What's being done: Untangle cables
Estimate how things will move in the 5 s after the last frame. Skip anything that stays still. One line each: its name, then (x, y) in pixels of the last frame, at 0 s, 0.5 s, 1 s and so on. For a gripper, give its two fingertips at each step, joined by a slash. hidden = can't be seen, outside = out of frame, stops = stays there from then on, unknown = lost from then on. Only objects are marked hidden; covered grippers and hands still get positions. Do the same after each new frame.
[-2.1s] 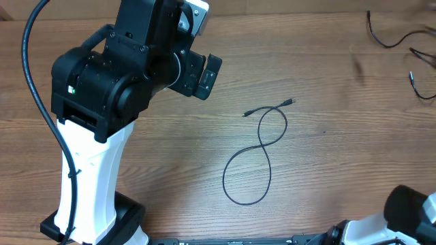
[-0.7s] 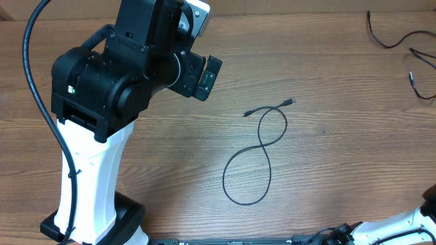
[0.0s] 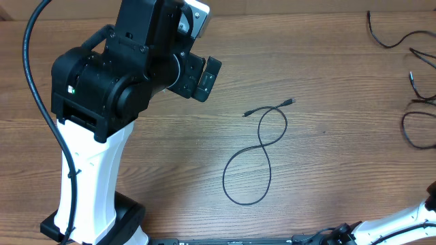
robot's left gripper: (167, 49)/(213, 70) (167, 49)/(213, 70) (167, 48)/(213, 69) (168, 46)/(214, 67) (168, 47)/(213, 69) (167, 48)/(213, 70) (167, 48)/(213, 70) (167, 48)/(213, 70) (123, 37)/(175, 45) (86, 37)/(138, 35) (92, 37)/(144, 36)
robot's right gripper: outside outside (390, 32)/(419, 23) (273, 113)/(284, 93) (226, 167)/(236, 144) (213, 164)/(240, 147) (199, 180)/(225, 174) (225, 193)/(255, 194) (227, 197)/(255, 197) (217, 194)/(248, 191) (223, 184)/(246, 182)

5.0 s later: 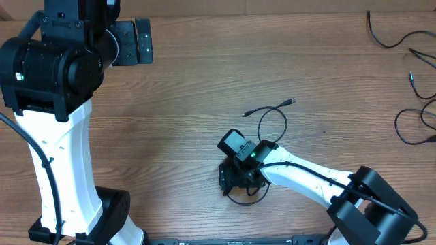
thin black USB cable: (259, 146) (259, 146) (262, 146) (265, 128) (266, 112) (254, 145) (254, 145) (254, 145) (251, 146) (248, 146) (247, 143)
robot's left gripper: (92, 37)/(144, 36) (92, 38)/(144, 36) (92, 42)/(144, 41) (102, 43)/(153, 44) (103, 43)/(153, 44) (107, 44)/(156, 44) stops
robot's right gripper: (223, 184)/(246, 182) (218, 175)/(238, 173) (226, 170)/(226, 170) (235, 118)/(235, 118) outside (313, 46)/(316, 46) (256, 109)/(274, 112) (252, 145)/(277, 149) (248, 141)/(273, 146) (253, 141)/(254, 141) (249, 118)/(249, 118)

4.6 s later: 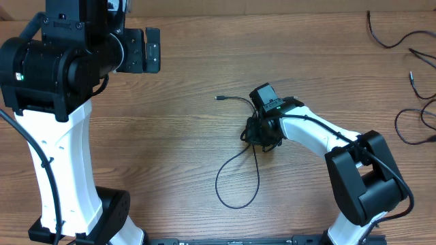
thin black USB cable: (248, 146) (247, 143) (245, 139) (245, 137) (245, 137) (245, 137) (245, 137) (245, 138) (248, 138) (248, 138) (248, 127)
robot's right gripper: (253, 141)/(253, 141) (244, 102)/(244, 102) (233, 90)/(250, 90) (231, 111)/(261, 113) (234, 111)/(264, 118) (246, 113)/(274, 121) (244, 109)/(272, 117) (249, 116)/(277, 123) (260, 118)/(260, 118) (257, 117)/(257, 117) (261, 118)/(261, 118)

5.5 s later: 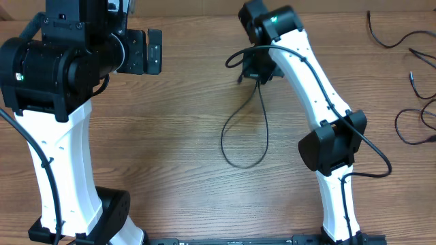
thin black USB cable: (249, 109) (267, 97) (286, 85) (292, 81) stops
robot's right gripper: (260, 75)/(260, 75) (302, 37)/(302, 38) (419, 10)/(419, 10) (288, 28)/(320, 37) (214, 57)/(244, 57) (234, 68)/(261, 82) (238, 70)/(257, 92) (241, 67)/(254, 89) (241, 70)/(256, 90) (230, 70)/(255, 79) (227, 72)/(251, 77)

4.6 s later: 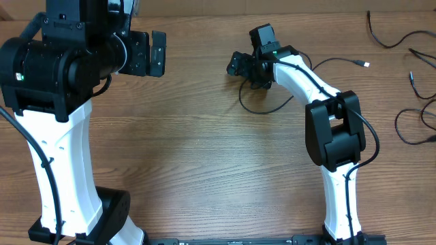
robot's left gripper: (116, 43)/(164, 49) (116, 43)/(164, 49) (116, 43)/(164, 49) (116, 43)/(164, 49) (116, 43)/(164, 49) (116, 43)/(164, 49) (163, 26)/(203, 36) (204, 61)/(233, 68) (221, 94)/(243, 99) (227, 96)/(251, 103) (223, 92)/(241, 97)
robot's right gripper: (229, 70)/(254, 78) (229, 73)/(250, 77) (242, 77)/(242, 77) (244, 83)/(244, 83) (256, 45)/(256, 45) (310, 13)/(310, 13) (291, 16)/(331, 19) (320, 20)/(368, 24) (324, 31)/(373, 35) (324, 36)/(373, 40) (325, 39)/(373, 43)

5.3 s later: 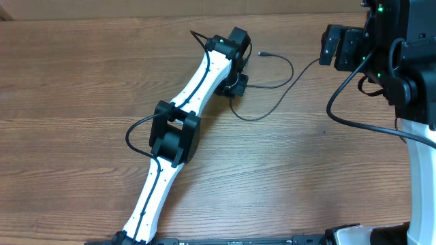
thin black USB cable: (283, 84) (286, 86) (278, 69) (253, 39) (238, 33) (238, 33) (236, 33) (236, 33) (234, 27) (221, 24) (221, 30)
robot's left gripper: (234, 97)/(234, 97) (240, 97)/(240, 97) (234, 54)/(234, 54) (215, 6)/(215, 6) outside outside outside outside outside outside outside
robot's right gripper: (325, 39)/(373, 43) (325, 39)/(373, 43) (310, 42)/(354, 44) (263, 52)/(295, 46) (223, 82)/(238, 50) (219, 77)/(227, 59) (221, 61)/(221, 60) (225, 43)/(225, 43) (215, 46)/(233, 24) (217, 46)/(235, 21) (206, 37)/(211, 26)

